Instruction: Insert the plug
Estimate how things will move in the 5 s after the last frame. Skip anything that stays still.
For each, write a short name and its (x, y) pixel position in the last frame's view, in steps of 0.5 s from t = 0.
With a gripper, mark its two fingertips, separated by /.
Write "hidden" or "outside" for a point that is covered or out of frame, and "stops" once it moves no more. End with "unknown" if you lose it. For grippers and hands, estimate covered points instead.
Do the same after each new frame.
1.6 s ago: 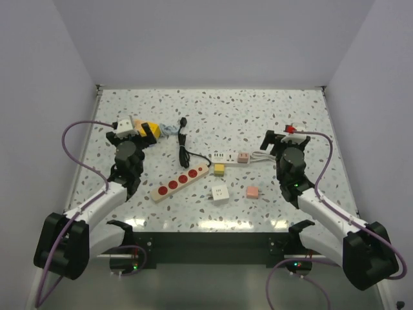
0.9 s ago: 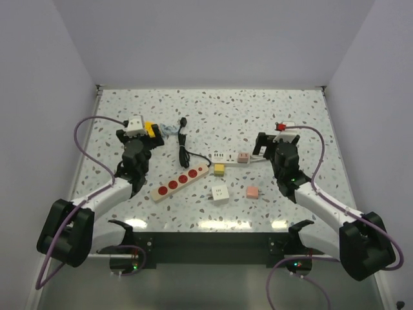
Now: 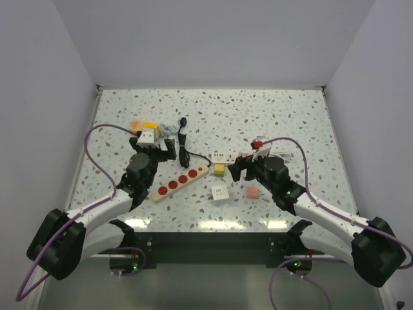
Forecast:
white cube adapter plug: (220, 194) hidden hidden hidden hidden hidden hidden hidden hidden (203, 164) (201, 163)
robot's left gripper: (151, 138)/(173, 139) (155, 147)/(177, 150) (156, 151)/(178, 154) (160, 155)/(182, 160) (163, 156)/(185, 162) (187, 164)/(204, 180) (205, 166)/(217, 187) (217, 167)/(224, 182) (215, 166)/(223, 181) (194, 153)/(204, 167) (200, 158)/(208, 176)
robot's right gripper: (228, 165)/(247, 158) (216, 183)/(234, 173) (211, 194)/(229, 183) (211, 192)/(227, 183) (213, 189)/(226, 182) (215, 170)/(229, 164) (213, 170)/(226, 163) (210, 173)/(223, 165) (210, 169)/(229, 157) (216, 151)/(231, 142) (208, 155)/(216, 144)

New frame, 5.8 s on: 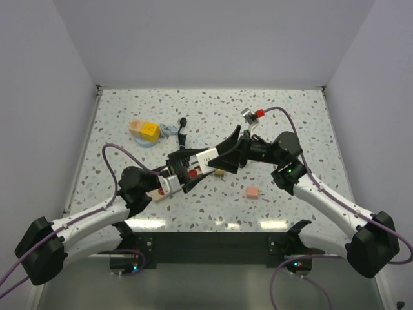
white cube adapter plug: (207, 160) (206, 157) (205, 154) (208, 143) hidden hidden hidden hidden hidden hidden hidden
robot's left gripper: (208, 150)/(215, 169) (208, 146)/(215, 166) (198, 141)/(211, 167) (174, 147)/(194, 166) (146, 159)/(169, 160) (145, 163)/(167, 163) (146, 162)/(168, 162) stops
robot's right gripper: (209, 163)/(209, 152) (208, 159)/(207, 152) (205, 156)/(207, 148) (205, 144)/(212, 137) (194, 158)/(205, 151) (188, 164)/(200, 155) (189, 171)/(201, 162) (188, 171)/(201, 162) stops

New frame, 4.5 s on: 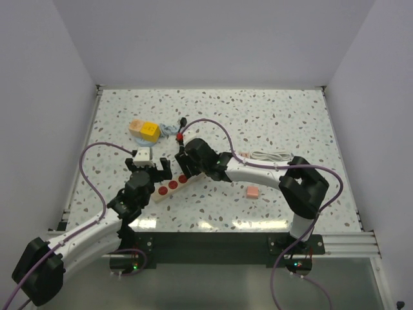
robot's right gripper: (184, 169)/(196, 160) (185, 170)/(198, 162) (186, 171)/(199, 164) (186, 170)/(198, 163) (185, 173)/(198, 167) (185, 173)/(198, 168) (184, 174)/(198, 169) (183, 175)/(197, 171) (182, 176)/(196, 172) (184, 174)/(197, 169) (181, 167)/(194, 162)

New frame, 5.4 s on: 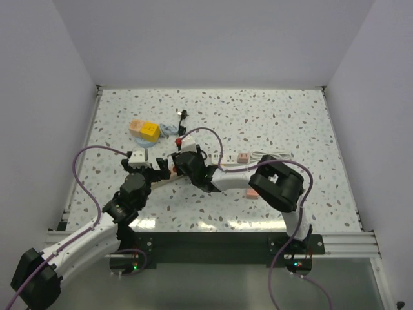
small yellow plug: hidden (219, 170) hidden hidden (219, 170) hidden hidden hidden hidden (201, 174) (201, 176)
beige power strip with red sockets: (173, 174) (178, 175) (181, 179) stops
robot's left gripper: (143, 159)/(166, 159) (143, 159)/(166, 159) (143, 160)/(166, 159) (167, 160)/(190, 166) (209, 166)/(229, 176) (212, 167)/(232, 176) (210, 166)/(228, 173) (213, 168)/(222, 171) (199, 167)/(209, 172) (198, 170)/(206, 178) (202, 173)/(209, 182)
robot's right gripper: (180, 163)/(193, 158) (185, 170)/(201, 161) (193, 175)/(212, 164) (208, 164)/(228, 156) (254, 147)/(276, 148) (254, 153)/(275, 154) (252, 154)/(274, 154) (248, 155)/(269, 154) (231, 165)/(246, 157) (210, 176)/(220, 166) (201, 175)/(209, 167)

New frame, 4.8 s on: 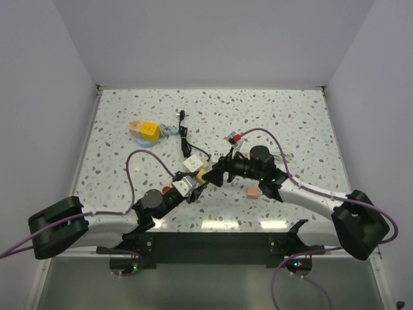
white cube adapter plug: (193, 163) (193, 163) (193, 163) (193, 163) (193, 163) (193, 163) (191, 161) (187, 157) (182, 156) (190, 155) (190, 155)
small yellow plug: (201, 176) (201, 174) (200, 168) (195, 166) (193, 173) (198, 178) hidden hidden hidden hidden hidden
beige power strip with red sockets: (182, 181) (182, 181) (182, 181) (182, 181) (182, 181) (182, 181) (182, 179) (183, 176) (188, 175) (194, 176) (194, 176)
robot's left gripper: (201, 172)/(209, 181) (198, 172)/(206, 180) (187, 163)/(205, 180) (158, 168)/(180, 172) (152, 181)/(174, 178) (158, 179)/(178, 178) (163, 180)/(183, 181) (171, 181)/(190, 183) (186, 183)/(203, 188) (182, 167)/(201, 172) (158, 160)/(180, 160)
robot's right gripper: (202, 176)/(211, 167) (198, 174)/(201, 171) (199, 165)/(202, 161) (192, 164)/(196, 159) (189, 172)/(193, 168) (196, 175)/(201, 171) (198, 173)/(203, 170) (198, 159)/(203, 156) (191, 145)/(196, 142) (203, 138)/(209, 135) (195, 158)/(201, 156)

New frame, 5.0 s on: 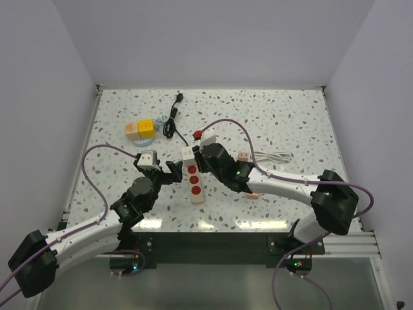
robot's right gripper: (196, 157)/(201, 154) (189, 168)/(195, 166) (186, 168)/(192, 166) (189, 169)/(195, 167) (189, 170)/(195, 168) (188, 171)/(194, 169) (188, 171)/(194, 170) (189, 174)/(195, 172) (188, 175)/(194, 173) (188, 177)/(194, 176) (189, 179)/(195, 178)

